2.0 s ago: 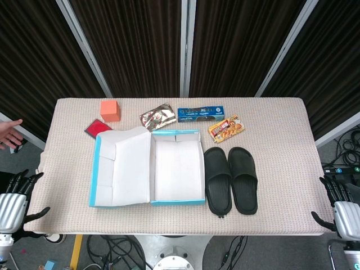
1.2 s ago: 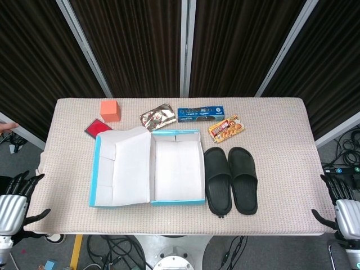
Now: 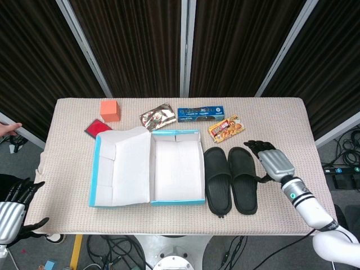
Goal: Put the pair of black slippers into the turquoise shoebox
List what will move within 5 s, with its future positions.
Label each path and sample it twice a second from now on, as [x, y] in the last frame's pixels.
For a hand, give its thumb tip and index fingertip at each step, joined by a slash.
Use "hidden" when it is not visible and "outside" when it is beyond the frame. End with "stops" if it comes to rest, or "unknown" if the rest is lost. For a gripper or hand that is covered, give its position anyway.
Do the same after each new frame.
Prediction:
black slipper: [218, 182] [218, 182] [218, 182] [218, 182] [218, 182] [219, 182] [222, 179] [231, 170] [224, 159] [199, 153] [179, 156]
left robot hand: [48, 219]/[44, 182] [48, 221]/[44, 184] [44, 221]/[39, 184] [43, 222]/[37, 186] [41, 222]/[34, 186] [40, 222]/[33, 187] [41, 223]/[34, 188] [45, 223]/[39, 187] [45, 223]/[39, 187] [41, 222]/[34, 186] [37, 221]/[28, 185]
right robot hand: [255, 178]/[244, 143] [232, 175]/[220, 148] [226, 175]/[214, 150] [223, 175]/[212, 151] [223, 174]/[214, 150] [223, 174]/[217, 151] [226, 171]/[220, 147] [237, 163]/[232, 137] [236, 157]/[231, 126] [215, 152]/[209, 121] [194, 156]/[188, 125]
human hand: [21, 125]/[17, 134] [21, 125]/[20, 134] [21, 125]/[21, 135] [22, 125]/[18, 136] [22, 125]/[12, 137] [22, 125]/[11, 137] [22, 125]/[9, 137] [22, 125]/[9, 137] [22, 125]/[9, 137] [22, 125]/[11, 137] [22, 124]/[12, 137]

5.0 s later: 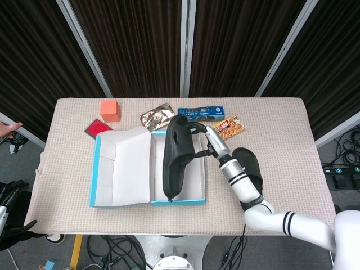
black slipper: [177, 156] [166, 162] [157, 164] [155, 164] [156, 165] [159, 164] [161, 165] [162, 167] stops
right robot hand: [193, 156]/[187, 125] [182, 160]/[175, 133] [172, 161]/[166, 135] [169, 161]/[163, 136] [170, 163]/[163, 138] [173, 163]/[165, 139] [175, 164]/[167, 140] [175, 166]/[168, 142] [175, 167]/[168, 140] [175, 168]/[167, 136] [191, 166]/[182, 129]
human hand: [22, 124]/[12, 137] [22, 124]/[13, 137] [22, 125]/[14, 137] [23, 129]/[15, 138] [13, 157]/[15, 164] outside outside outside outside outside outside

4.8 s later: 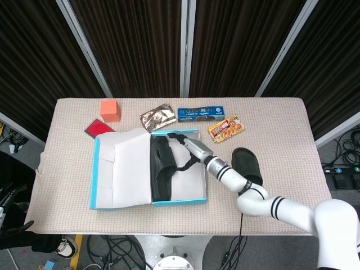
black slipper: [248, 181] [248, 181] [248, 181] [248, 181] [248, 181] [248, 181] [248, 181] [249, 181] [250, 177] [254, 163] [225, 156]
left robot hand: [33, 222]/[26, 187] [37, 219]/[30, 185] [38, 221]/[31, 186] [38, 222]/[31, 187] [37, 224]/[31, 188] [36, 224]/[30, 189] [35, 225]/[29, 189] [35, 226]/[30, 190] [38, 226]/[32, 190] stops
right robot hand: [177, 169]/[168, 134] [206, 163]/[199, 123] [247, 169]/[234, 133] [259, 171]/[246, 140] [256, 174]/[242, 145] [250, 175]/[238, 149] [248, 175]/[238, 150] [249, 174]/[241, 149] [251, 170]/[244, 146] [262, 161]/[252, 133] [237, 156]/[228, 125]

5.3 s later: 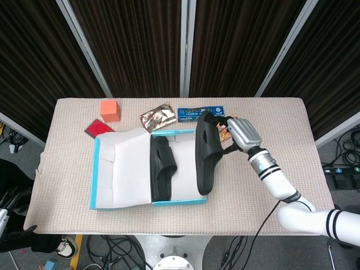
black slipper: [208, 152] [191, 156] [187, 163] [187, 166] [187, 169] stops
left robot hand: [37, 226]/[31, 191] [33, 226]/[26, 191] stops
right robot hand: [222, 152]/[214, 120] [204, 155]/[196, 124] [198, 160]/[188, 132] [198, 162]/[188, 136] [197, 165]/[187, 140] [199, 167]/[188, 137] [198, 166]/[182, 135] [193, 172]/[175, 140] [188, 180]/[170, 148] [188, 180]/[170, 149] [196, 177]/[178, 143]
human hand: outside outside outside outside outside [19, 146]/[17, 148] [23, 135]/[16, 137] stops

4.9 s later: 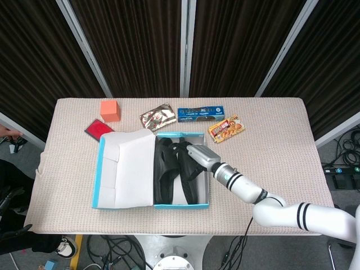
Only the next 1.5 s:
left robot hand: [31, 226]/[24, 191] [32, 222]/[24, 187] [29, 219]/[20, 184] [27, 217]/[16, 182]
right robot hand: [188, 179]/[169, 146] [225, 171]/[213, 133] [286, 203]/[281, 165] [305, 222]/[302, 185]

